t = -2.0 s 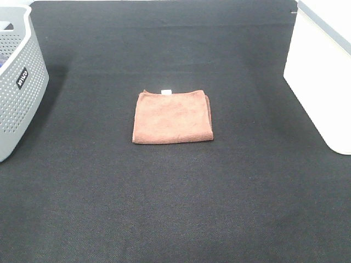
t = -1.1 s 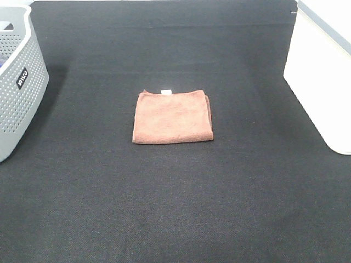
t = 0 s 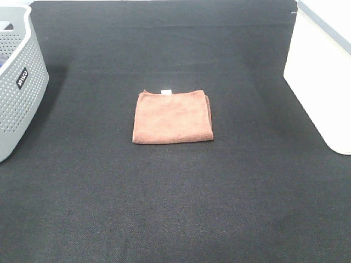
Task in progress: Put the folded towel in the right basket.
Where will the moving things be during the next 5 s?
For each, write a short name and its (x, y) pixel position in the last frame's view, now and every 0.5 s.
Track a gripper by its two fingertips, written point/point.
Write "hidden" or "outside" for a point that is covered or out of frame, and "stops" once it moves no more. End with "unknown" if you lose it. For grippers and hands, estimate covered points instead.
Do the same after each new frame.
black robot gripper: outside outside outside outside outside outside (312, 28)/(350, 30) (240, 64)/(269, 67) (213, 92)/(239, 94) (203, 102)/(222, 104) (195, 108)/(205, 109)

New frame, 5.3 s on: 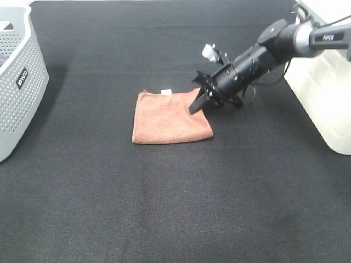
folded orange towel: (171, 117) (192, 82) (227, 27) (301, 10) hidden hidden hidden hidden hidden hidden hidden

